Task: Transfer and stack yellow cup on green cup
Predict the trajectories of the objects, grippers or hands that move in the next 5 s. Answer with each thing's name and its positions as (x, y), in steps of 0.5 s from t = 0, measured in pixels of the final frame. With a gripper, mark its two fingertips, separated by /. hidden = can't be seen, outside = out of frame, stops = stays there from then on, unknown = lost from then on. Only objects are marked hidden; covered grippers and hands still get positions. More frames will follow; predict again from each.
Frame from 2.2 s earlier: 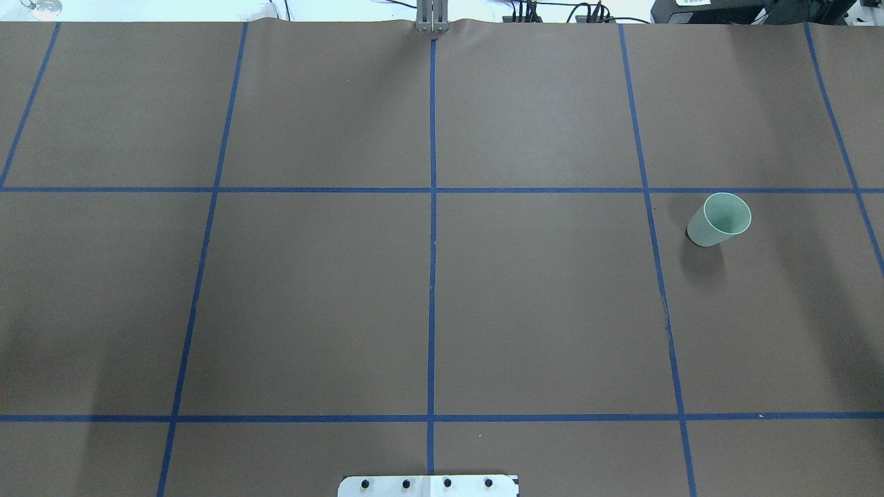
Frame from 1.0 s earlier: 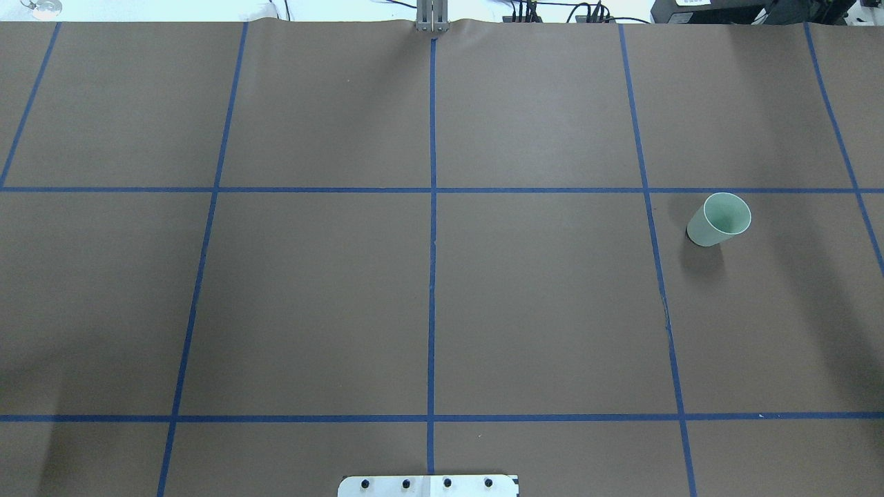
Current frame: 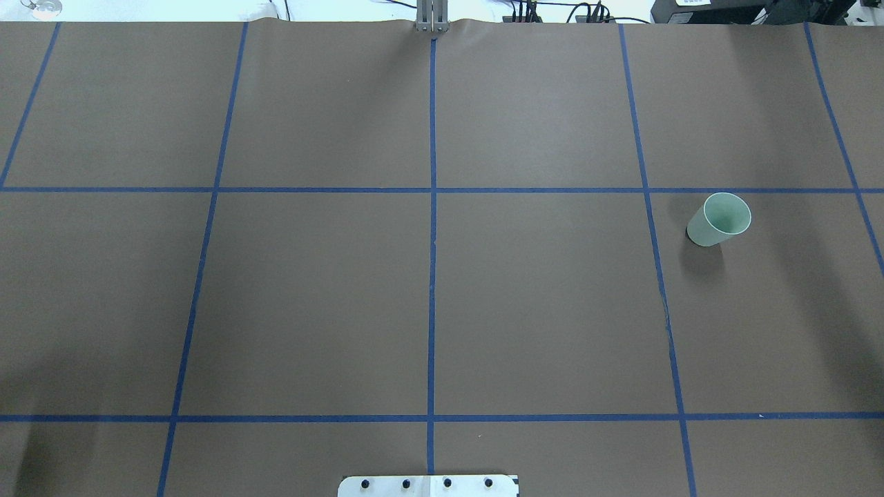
robot's left gripper: outside outside outside outside outside outside outside outside outside outside outside/(18, 69)

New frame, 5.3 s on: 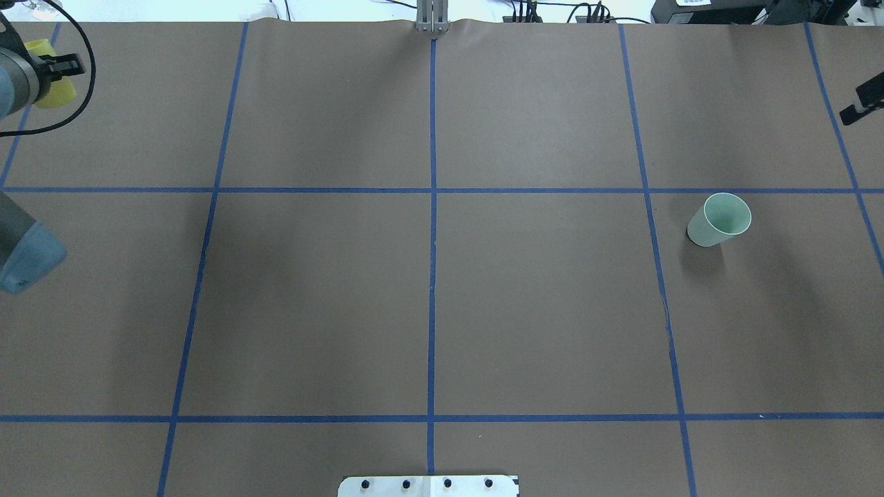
yellow cup: (46, 75) (140, 86) (210, 106) (273, 131) (308, 166) (343, 202) (377, 238) (409, 275) (437, 290) (447, 287) (448, 283)
robot's left gripper: (23, 72)/(70, 64) (125, 82)/(168, 77) (204, 98)/(244, 100) (271, 122)/(305, 132) (326, 162)/(353, 183) (362, 198)/(385, 224) (383, 223)/(405, 252) (416, 260)/(437, 293) (442, 274)/(462, 308) (452, 272)/(473, 306) (454, 268)/(475, 301)
robot's right gripper: (847, 120)/outside (736, 82)/(787, 89) (664, 74)/(711, 94) (641, 80)/(688, 102) (593, 107)/(641, 125) (528, 151)/(576, 166) (476, 186)/(526, 200) (463, 210)/(510, 222) (456, 233)/(497, 242) (454, 245)/(495, 253) (457, 253)/(492, 260)

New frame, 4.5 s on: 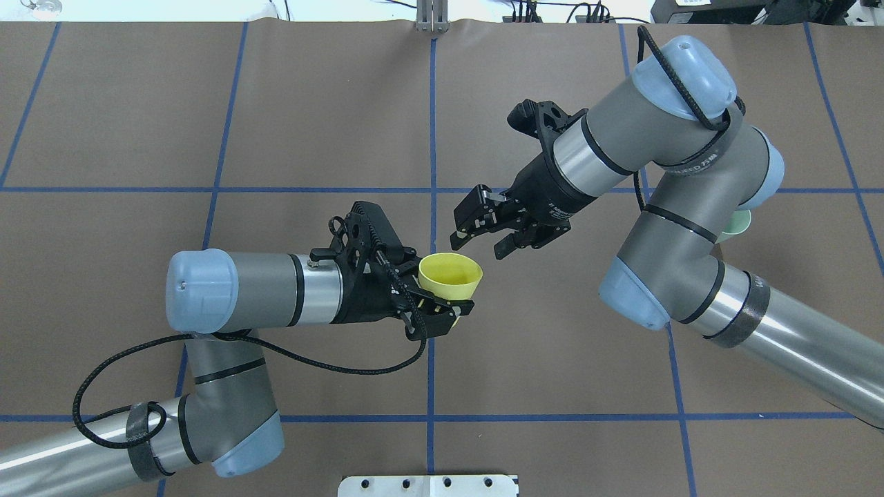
yellow cup: (447, 287) (448, 283) (449, 279) (450, 277) (450, 276) (450, 275) (451, 275) (452, 275) (455, 274) (459, 273) (468, 272)
robot's left gripper: (452, 272)/(473, 306) (454, 267)/(475, 301) (453, 263)/(475, 296) (456, 262)/(478, 295) (455, 260)/(478, 293) (455, 259)/(478, 292) (456, 259)/(479, 292) (458, 259)/(481, 292) (466, 255)/(490, 288) (467, 245)/(500, 290) (467, 246)/(500, 291)
robot's right gripper: (454, 245)/(495, 253) (457, 253)/(492, 260) (459, 258)/(488, 263) (464, 262)/(487, 266) (472, 264)/(486, 267) (472, 265)/(485, 267) (475, 265)/(483, 267) (475, 266)/(483, 267) (478, 265)/(480, 266) (480, 266)/(482, 267) (486, 268)/(487, 268)

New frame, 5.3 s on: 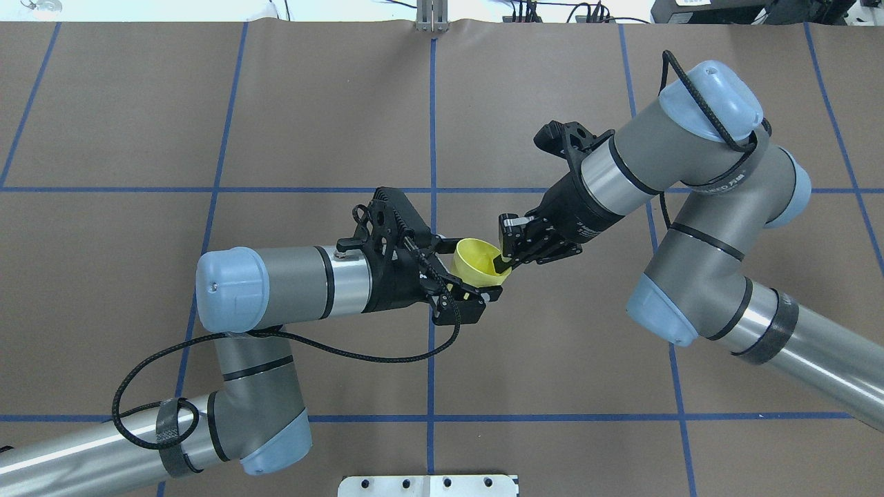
yellow cup: (474, 271) (502, 240) (534, 206) (604, 171) (668, 164) (740, 172) (758, 179) (761, 183) (753, 189) (744, 194) (738, 199)
robot's left gripper: (468, 246)/(501, 291) (467, 246)/(501, 291) (461, 241)/(494, 285) (441, 228)/(473, 270) (393, 193)/(426, 229) (298, 138)/(334, 161) (189, 94)/(227, 111) (154, 83)/(194, 100) (147, 85)/(186, 104) stops
robot's right gripper: (498, 268)/(500, 268) (513, 254)/(515, 254) (559, 198)/(561, 199) (625, 148)/(627, 149) (684, 147)/(686, 147) (761, 158)/(763, 158) (781, 165)/(783, 164) (782, 170)/(784, 169) (766, 180)/(768, 179) (761, 183)/(763, 182) (758, 182)/(760, 181)

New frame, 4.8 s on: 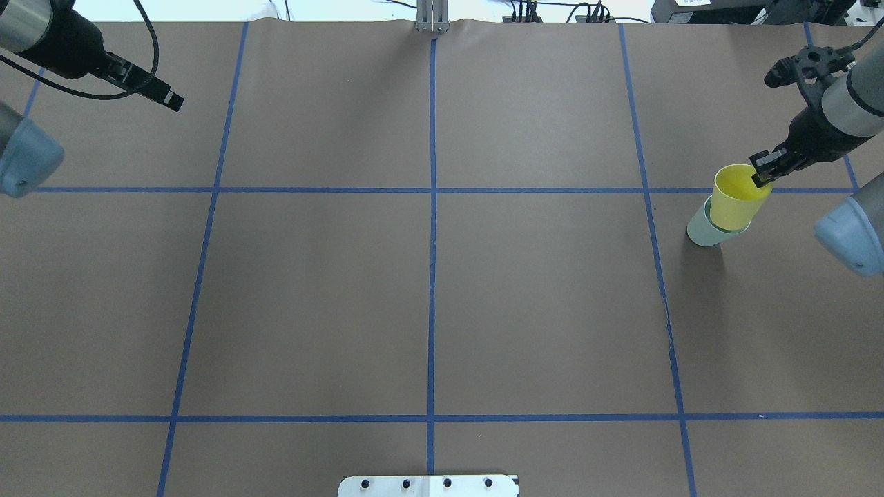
yellow cup: (739, 197) (736, 201) (734, 204) (726, 211) stops
robot's left gripper: (144, 87)/(182, 106) (143, 88)/(181, 107) (142, 87)/(180, 106) (138, 85)/(177, 104) (91, 68)/(131, 89) outside outside outside outside outside outside
robot's right gripper: (758, 182)/(760, 181) (759, 182)/(761, 182) (759, 185)/(762, 184) (745, 190)/(771, 182) (758, 172)/(811, 159) (840, 156)/outside outside outside outside outside outside

